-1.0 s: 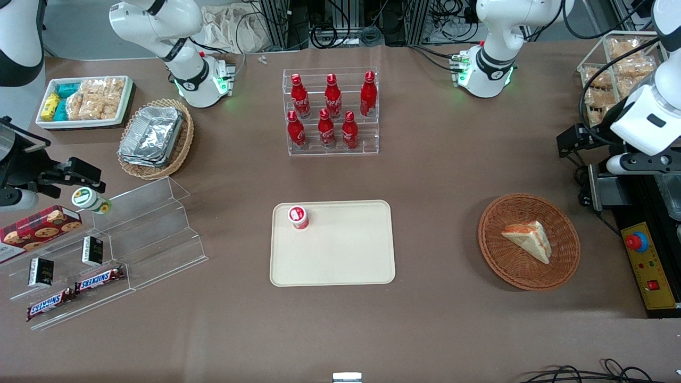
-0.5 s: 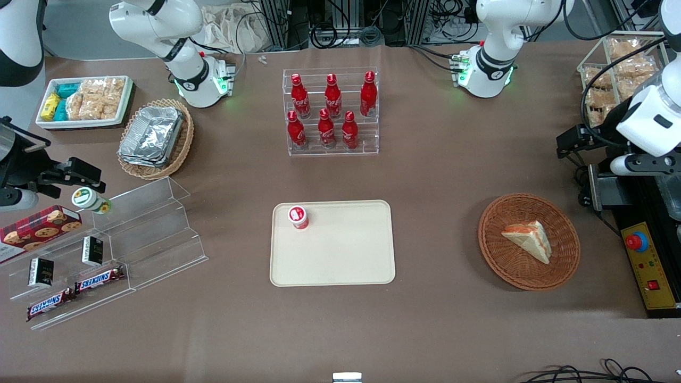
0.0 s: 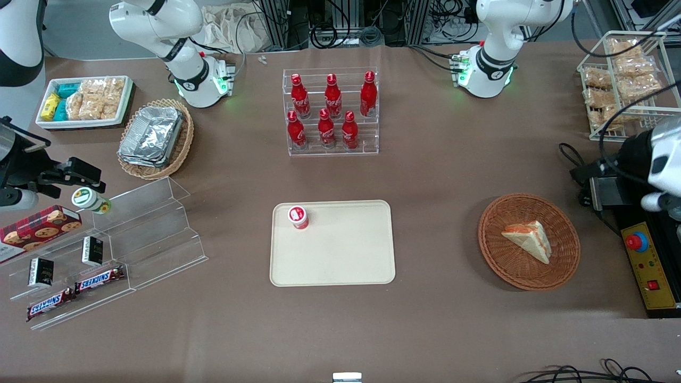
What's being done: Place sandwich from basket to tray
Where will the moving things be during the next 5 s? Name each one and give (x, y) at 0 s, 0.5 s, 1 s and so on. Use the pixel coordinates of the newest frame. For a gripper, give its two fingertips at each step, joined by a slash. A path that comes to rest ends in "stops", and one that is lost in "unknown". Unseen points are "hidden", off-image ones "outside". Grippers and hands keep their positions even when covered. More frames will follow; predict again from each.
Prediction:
triangular wrapped sandwich: (530, 239) (530, 239) (530, 239) (530, 239) (530, 239) (530, 239) (532, 239) (535, 226) (509, 215) (444, 229) (380, 243)
gripper: (573, 179)/(607, 166) (551, 224)/(572, 202) (536, 243)/(550, 219) (528, 245)/(541, 221) (540, 239)/(554, 214) (529, 246)/(543, 222) (523, 243)/(531, 229) (539, 224)/(546, 217) (496, 200)/(503, 198) (411, 213)/(419, 213) (379, 231)/(384, 231)

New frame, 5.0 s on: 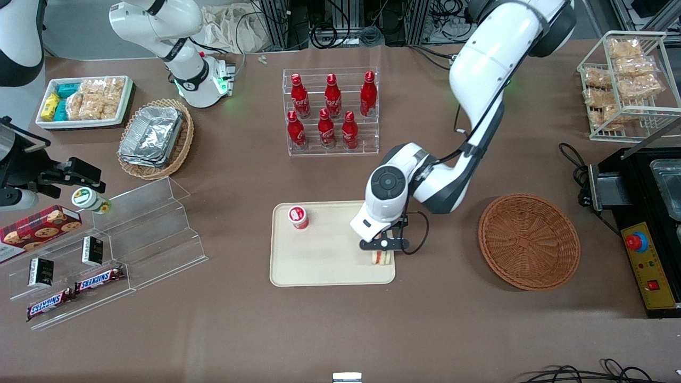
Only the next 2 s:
gripper: (379, 231)/(384, 231) (372, 235)/(385, 235) (379, 239)/(412, 234) (449, 222)/(487, 220) (521, 193)/(563, 195)

